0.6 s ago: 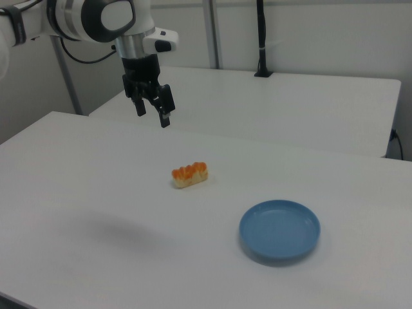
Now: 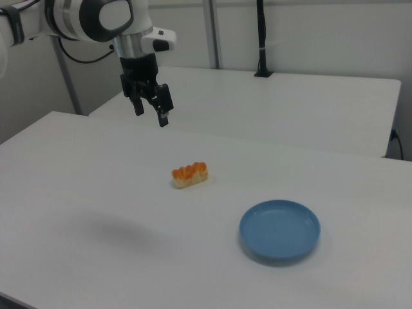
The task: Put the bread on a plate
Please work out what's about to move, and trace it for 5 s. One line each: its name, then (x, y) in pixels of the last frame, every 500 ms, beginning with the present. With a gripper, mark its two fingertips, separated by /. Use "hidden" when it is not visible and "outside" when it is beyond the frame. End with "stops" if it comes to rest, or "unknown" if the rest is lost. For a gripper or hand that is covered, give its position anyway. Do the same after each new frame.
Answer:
orange-topped bread: (190, 174) (190, 174) (190, 174) (190, 174) (190, 174) (190, 174) (190, 175) (190, 175) (190, 172) (192, 165) (214, 172)
gripper: (163, 125)/(141, 115) (164, 131)/(142, 121) (162, 147)/(140, 139) (163, 152)/(140, 145) (177, 158)/(162, 144) (179, 174)/(168, 160) (184, 184)/(172, 170) (189, 186)/(178, 171) (191, 187)/(184, 177) (193, 176)/(187, 170) (213, 170)/(206, 166)

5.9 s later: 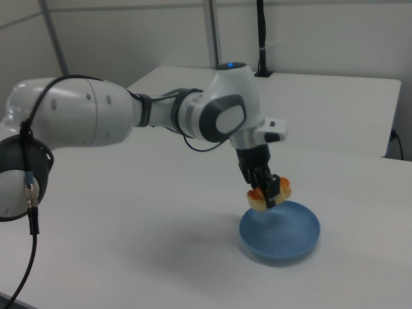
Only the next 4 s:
orange-topped bread: (269, 194) (279, 206) (282, 215) stops
gripper: (271, 206)/(261, 200) (281, 219)/(271, 212) (287, 226)/(273, 214) (292, 226)/(271, 211) (279, 195)/(257, 182) (239, 155)/(217, 145) (183, 132)/(161, 126) (167, 126)/(144, 118) (162, 126)/(139, 118)

